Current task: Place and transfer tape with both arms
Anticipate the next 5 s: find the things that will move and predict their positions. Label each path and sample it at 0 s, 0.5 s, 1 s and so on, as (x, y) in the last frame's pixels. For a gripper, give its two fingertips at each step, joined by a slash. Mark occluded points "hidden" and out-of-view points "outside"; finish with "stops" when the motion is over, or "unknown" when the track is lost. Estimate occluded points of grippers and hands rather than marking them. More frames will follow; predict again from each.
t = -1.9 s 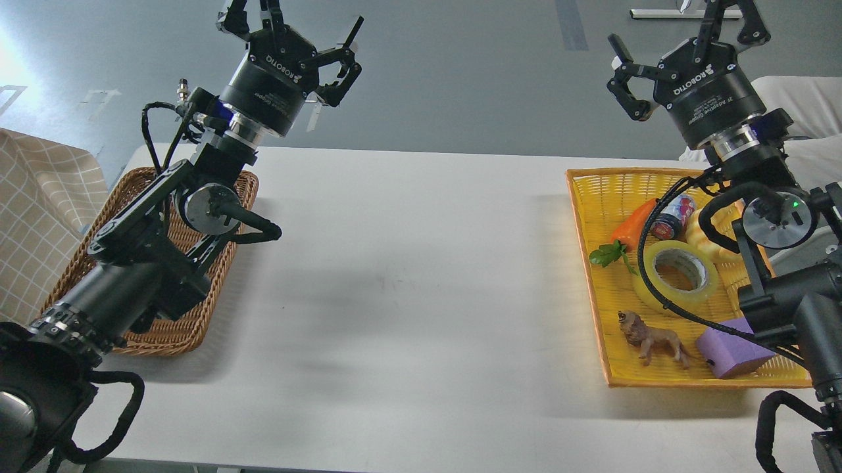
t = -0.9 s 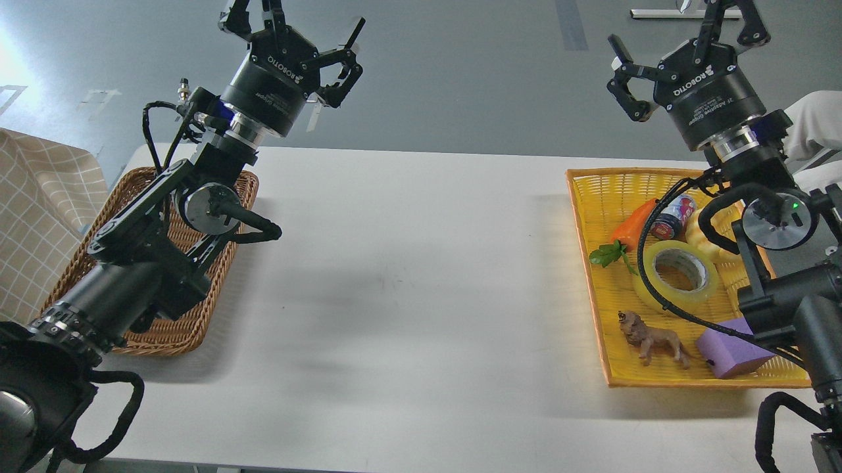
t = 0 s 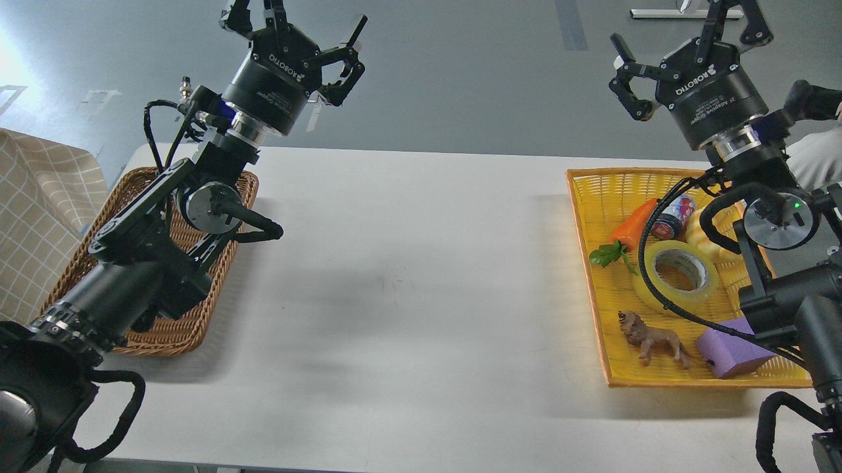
robot's left gripper: outside/(356, 13) outside/(355, 12) outside/(354, 10) outside/(363, 18) outside/(373, 28) stops
robot's right gripper: outside/(621, 30) outside/(621, 30) outside/(619, 26) outside/(605, 51) (584, 50)/(582, 108) (587, 156)/(614, 188) (627, 172)/(662, 197) (662, 234)/(714, 233) (721, 256)/(778, 255) (697, 265)/(744, 265) (695, 274)/(735, 275)

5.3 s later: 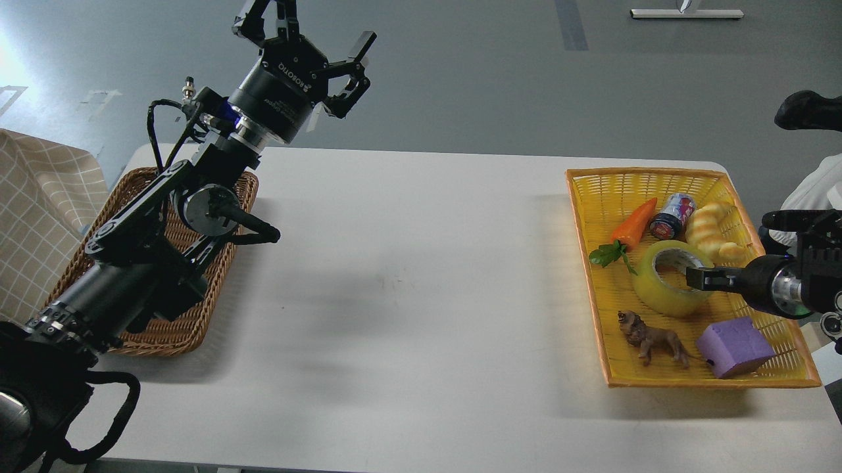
yellow tape roll: (674, 277) (667, 244) (655, 186) (635, 131) (546, 170) (474, 218) (435, 252) (434, 264) (435, 269) (435, 270) (441, 270)
robot's right gripper: (689, 274)/(717, 275) (702, 281)/(702, 281) (703, 206)/(703, 206) (659, 131)/(659, 131) (538, 166)/(538, 166) (474, 211)/(474, 211) (455, 249)/(455, 249) (452, 260)/(452, 260) (454, 263)/(455, 263) (451, 264)/(459, 261) (440, 269)/(474, 257)

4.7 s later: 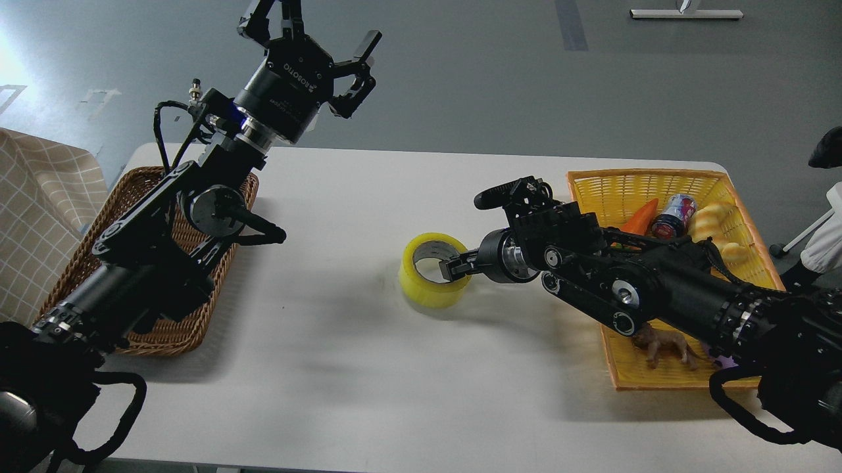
robot's left gripper: outside/(371, 29) outside/(370, 27) outside/(368, 28) outside/(365, 28) outside/(360, 23) outside/(358, 23) outside/(364, 27) outside/(375, 29) (414, 43)/(390, 67) (446, 109)/(407, 94) (438, 131)/(398, 107)
robot's right gripper: (448, 267)/(462, 262) (438, 266)/(476, 253) (458, 210)/(502, 200) (535, 40)/(578, 58) outside outside outside outside/(663, 20) (733, 0)/(649, 42) (731, 6)/(648, 47) (725, 7)/(642, 48)

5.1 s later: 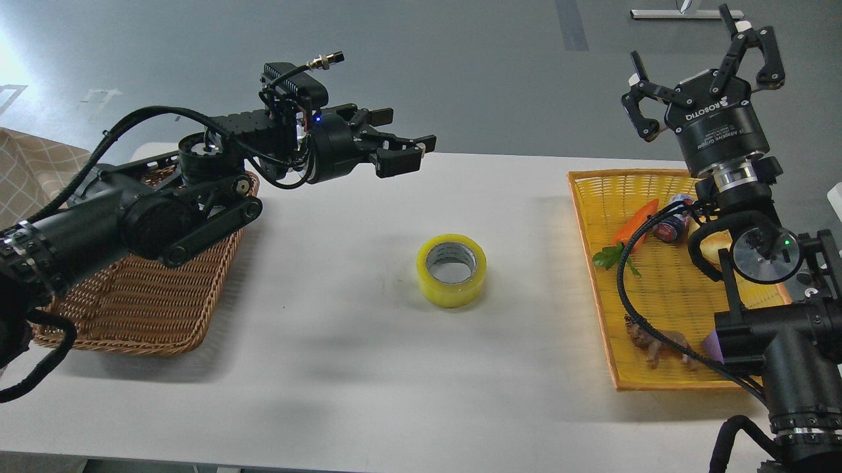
yellow tape roll: (451, 271) (451, 271) (451, 271) (451, 271) (451, 271) (451, 271) (451, 266) (451, 238) (406, 201) (338, 163) (273, 159)
robot's left gripper: (434, 140)/(395, 116) (436, 176)/(397, 153) (443, 214)/(404, 190) (445, 237)/(408, 211) (455, 252)/(417, 226) (445, 268)/(407, 243) (438, 257)/(438, 257) (438, 224)/(438, 224) (395, 171)/(395, 171) (315, 133)/(315, 133) (251, 137)/(251, 137)
robot's right gripper: (725, 7)/(642, 48) (723, 11)/(642, 52) (718, 38)/(640, 76) (722, 59)/(645, 96) stops

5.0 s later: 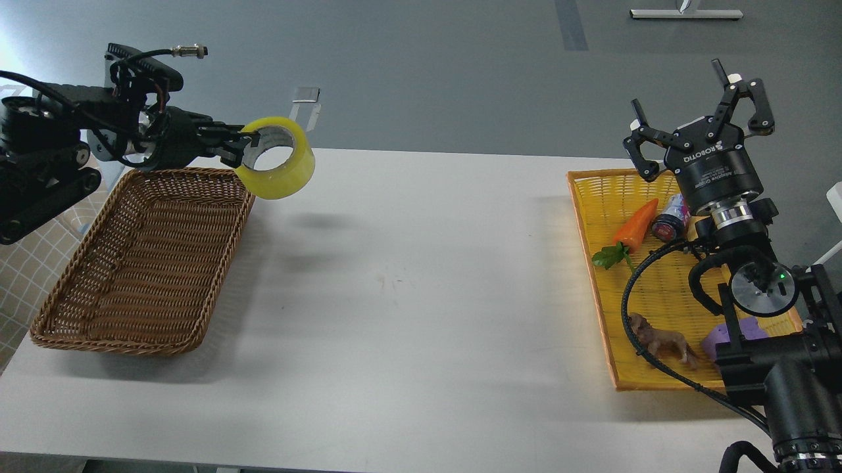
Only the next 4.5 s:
yellow tape roll: (275, 158) (219, 182) (170, 213) (150, 244) (161, 247) stops
robot's left gripper: (253, 135)/(253, 135) (190, 161)/(190, 161) (135, 198)/(135, 198) (130, 228)/(130, 228) (152, 233)/(121, 223) (163, 170)/(117, 162) outside/(164, 33) outside outside/(349, 16) outside/(356, 36)
robot's right gripper: (717, 62)/(642, 97) (712, 65)/(638, 101) (705, 67)/(632, 103) (705, 72)/(633, 107) (704, 73)/(632, 108) (706, 72)/(634, 107) (709, 65)/(636, 101) (727, 16)/(648, 59) outside/(604, 41) outside/(586, 42)

